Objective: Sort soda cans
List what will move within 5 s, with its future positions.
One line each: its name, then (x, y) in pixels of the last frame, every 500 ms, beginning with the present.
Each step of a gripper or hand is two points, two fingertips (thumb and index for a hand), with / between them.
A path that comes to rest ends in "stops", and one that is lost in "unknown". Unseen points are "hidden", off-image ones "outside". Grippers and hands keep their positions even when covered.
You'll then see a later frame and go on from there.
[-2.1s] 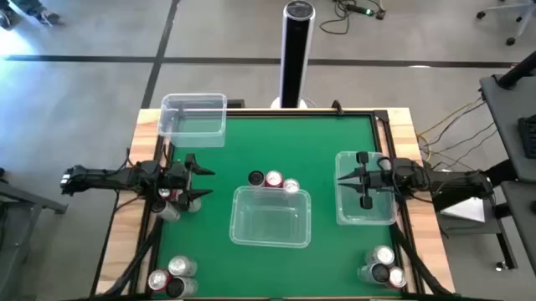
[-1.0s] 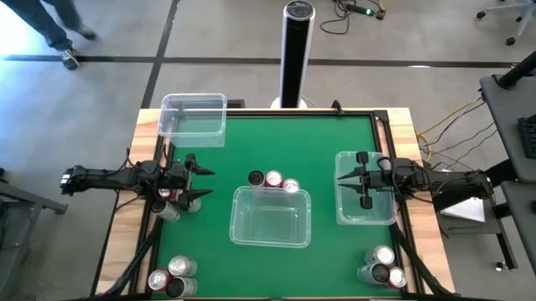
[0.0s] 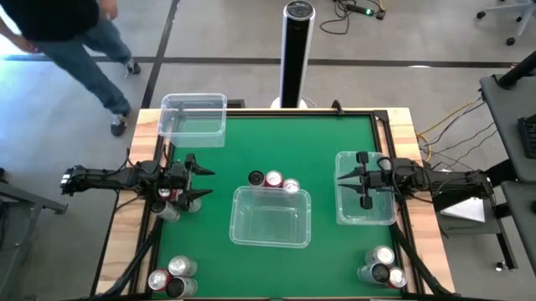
clear plastic bin: (365, 188) (365, 188) (364, 188) (362, 188) (362, 188) (362, 188) (360, 183) (359, 149) (353, 135) stops
left gripper: (215, 173)/(214, 191) (215, 173)/(214, 191) (215, 173)/(214, 191) (215, 173)/(214, 191) (215, 173)/(214, 191) (215, 173)/(214, 191) (216, 174)/(213, 186) (215, 171)/(212, 182) (209, 158)/(209, 170) (214, 158)/(216, 173) (222, 176)/(224, 191)
right gripper: (337, 179)/(338, 184) (337, 179)/(338, 184) (340, 162)/(341, 167) (345, 134)/(347, 138) (343, 150)/(341, 160) (338, 158)/(336, 167) (334, 159)/(334, 166) (335, 124)/(336, 129) (332, 111)/(333, 117) (328, 113)/(330, 122) (325, 132)/(327, 144)
hand on the left: (37, 48)/(33, 53) (21, 106)/(18, 113) outside outside outside outside outside outside outside outside outside
hand on the right: (104, 15)/(111, 19) (103, 74)/(111, 75) (88, 138)/(98, 139) (59, 199)/(70, 200) outside outside outside outside outside outside outside

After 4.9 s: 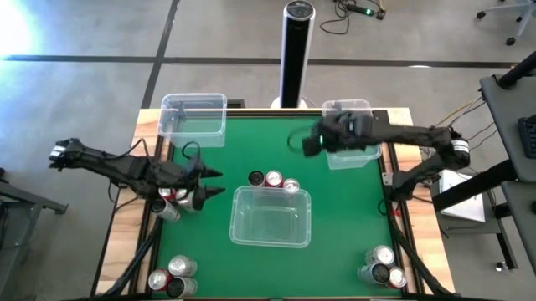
clear plastic bin: (271, 217) (271, 217) (271, 217) (271, 217) (271, 217) (271, 217) (273, 185) (275, 154) (277, 122) (283, 124) (283, 126)
left gripper: (223, 174)/(225, 189) (220, 185)/(221, 201) (208, 183)/(210, 198) (204, 179)/(208, 195) (200, 175)/(205, 192) (197, 171)/(203, 189) (196, 172)/(200, 189) (195, 173)/(197, 190) (193, 173)/(193, 190) (188, 152)/(193, 163) (184, 139)/(193, 146)
right gripper: (327, 120)/(329, 131) (317, 180)/(318, 196) (317, 189)/(320, 205) (313, 193)/(316, 205) (309, 197)/(313, 205) (305, 201)/(309, 206) (308, 168)/(312, 173) (311, 136)/(315, 141) (314, 104)/(317, 109) (299, 94)/(303, 98) (287, 90)/(291, 93)

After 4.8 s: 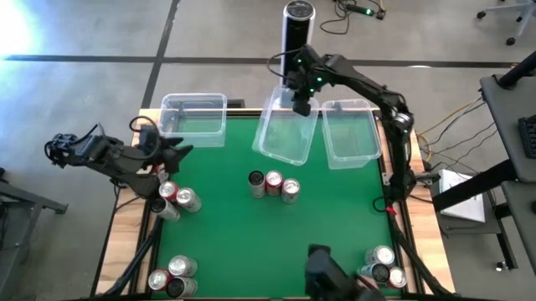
clear plastic bin: (286, 125) (277, 127) (267, 129) (267, 129) (267, 129) (267, 129) (267, 129) (267, 129) (267, 129) (269, 132) (270, 135)
clear plastic bin: (193, 120) (193, 120) (193, 120) (193, 120) (194, 121) (195, 123) (198, 126) (202, 130) (205, 133) (208, 133) (212, 133)
left gripper: (184, 139)/(193, 146) (183, 140)/(193, 146) (193, 138)/(201, 144) (204, 104)/(205, 110) (211, 109)/(213, 114) (219, 115)/(221, 119) (212, 128)/(215, 132) (201, 143)/(204, 146) (194, 156)/(197, 158) (198, 157)/(201, 159) (203, 158)/(206, 161)
right gripper: (290, 89)/(294, 92) (282, 91)/(286, 94) (281, 96)/(286, 99) (283, 98)/(294, 103) (286, 99)/(297, 105) (289, 100)/(299, 107) (288, 106)/(298, 112) (286, 112)/(295, 117) (284, 118)/(293, 122) (287, 121)/(294, 124) (290, 123)/(294, 125)
hand on the right: outside (335, 273)/(342, 266) (322, 273)/(322, 261) outside outside outside outside outside outside outside outside

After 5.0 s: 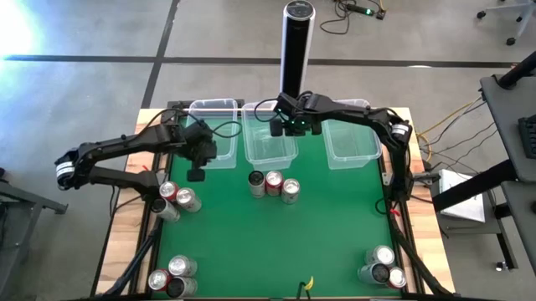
clear plastic bin: (351, 134) (351, 134) (351, 134) (351, 134) (351, 134) (351, 134) (351, 134) (346, 134) (341, 134) (337, 133) (337, 133)
left gripper: (203, 158)/(206, 161) (205, 158)/(209, 161) (209, 160)/(213, 162) (210, 160)/(213, 162) (210, 159)/(213, 163) (210, 158)/(211, 163) (209, 156)/(210, 164) (210, 156)/(211, 164) (211, 155)/(211, 164) (212, 155)/(212, 164) (216, 151)/(216, 163)
right gripper: (290, 123)/(294, 125) (293, 122)/(297, 125) (295, 122)/(299, 125) (295, 123)/(300, 125) (303, 124)/(308, 127) (313, 126)/(319, 129) (322, 127)/(331, 130) (318, 128)/(325, 131) (314, 128)/(319, 131) (311, 127)/(318, 130) (315, 134)/(335, 129)

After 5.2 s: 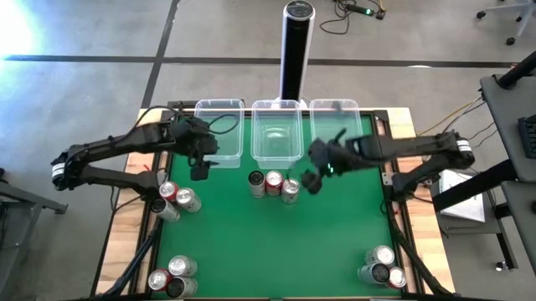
silver soda can: (291, 191) (291, 191) (291, 191) hidden hidden hidden hidden (276, 126) (270, 129) stops
left gripper: (219, 149)/(219, 163) (213, 151)/(214, 166) (214, 155)/(216, 171) (215, 154)/(217, 169) (213, 152)/(215, 167) (212, 149)/(216, 163) (211, 146)/(217, 158) (211, 143)/(218, 154) (211, 141)/(219, 153) (211, 141)/(218, 153) (205, 152)/(209, 165)
right gripper: (318, 140)/(345, 129) (297, 173)/(317, 165) (289, 164)/(311, 150) (283, 169)/(302, 154) (282, 165)/(300, 150) (279, 149)/(296, 139) (276, 133)/(293, 129) (269, 125)/(286, 123) (262, 127)/(281, 126) (260, 126)/(282, 124) (262, 127)/(285, 126)

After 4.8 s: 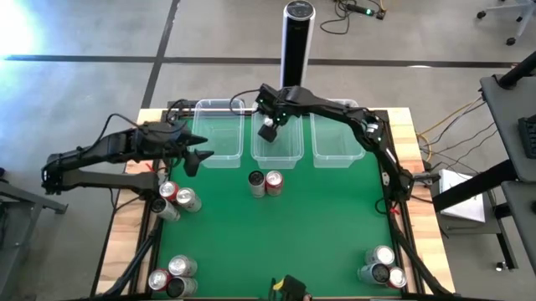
silver soda can: (188, 200) (188, 200) (188, 200) (189, 200) (189, 200) (202, 199) (224, 197) (254, 218) (260, 225) stops
left gripper: (209, 140)/(214, 152) (200, 171)/(200, 185) (181, 186)/(186, 198) (185, 188)/(187, 202) (190, 190)/(188, 207) (205, 191)/(201, 207) (226, 189)/(221, 206) (258, 210)/(250, 227) (265, 217)/(257, 234) (255, 214)/(248, 236) (250, 212)/(243, 237)
right gripper: (260, 121)/(284, 120) (265, 135)/(286, 135) (272, 151)/(280, 173) (273, 152)/(280, 174) (273, 153)/(280, 175) (280, 153)/(287, 175) (291, 151)/(299, 173) (307, 186)/(315, 207) (329, 236)/(343, 255) (300, 220)/(302, 245) (283, 211)/(277, 238)

